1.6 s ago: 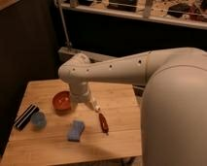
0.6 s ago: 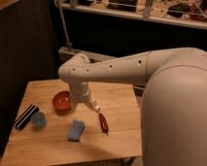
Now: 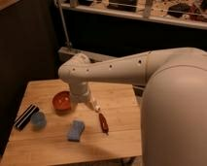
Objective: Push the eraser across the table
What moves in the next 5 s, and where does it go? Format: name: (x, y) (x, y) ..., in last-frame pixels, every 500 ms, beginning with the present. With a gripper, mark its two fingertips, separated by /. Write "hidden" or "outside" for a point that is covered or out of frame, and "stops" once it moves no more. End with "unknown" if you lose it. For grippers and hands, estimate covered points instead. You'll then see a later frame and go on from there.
robot's right gripper: (72, 108)/(93, 106) (72, 108)/(93, 106) (71, 108)/(92, 106) (56, 113)/(76, 106) (30, 131)/(50, 117) (9, 146)/(25, 131) outside/(1, 149) outside outside outside outside

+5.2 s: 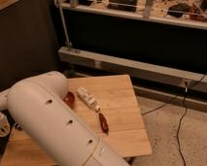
robot's right gripper: outside/(1, 133) (6, 134)/(8, 132) (6, 135)/(7, 134) (6, 132)/(8, 131) (10, 131)/(11, 129) (11, 128)/(13, 127) (14, 125)/(15, 124) (16, 122)/(17, 121) (20, 118)/(21, 117) (24, 115)/(25, 114) (26, 111)/(27, 110)

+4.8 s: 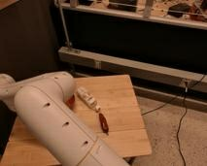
robot's right gripper: (24, 112)/(25, 111) (29, 109)/(30, 108) (25, 110)/(26, 109) (26, 115)/(27, 114) (25, 112)/(26, 111) (27, 112)/(28, 111) (28, 108)/(29, 107) (34, 103)/(35, 102) (40, 98)/(41, 97) (36, 96)/(37, 95) (29, 94)/(39, 90)

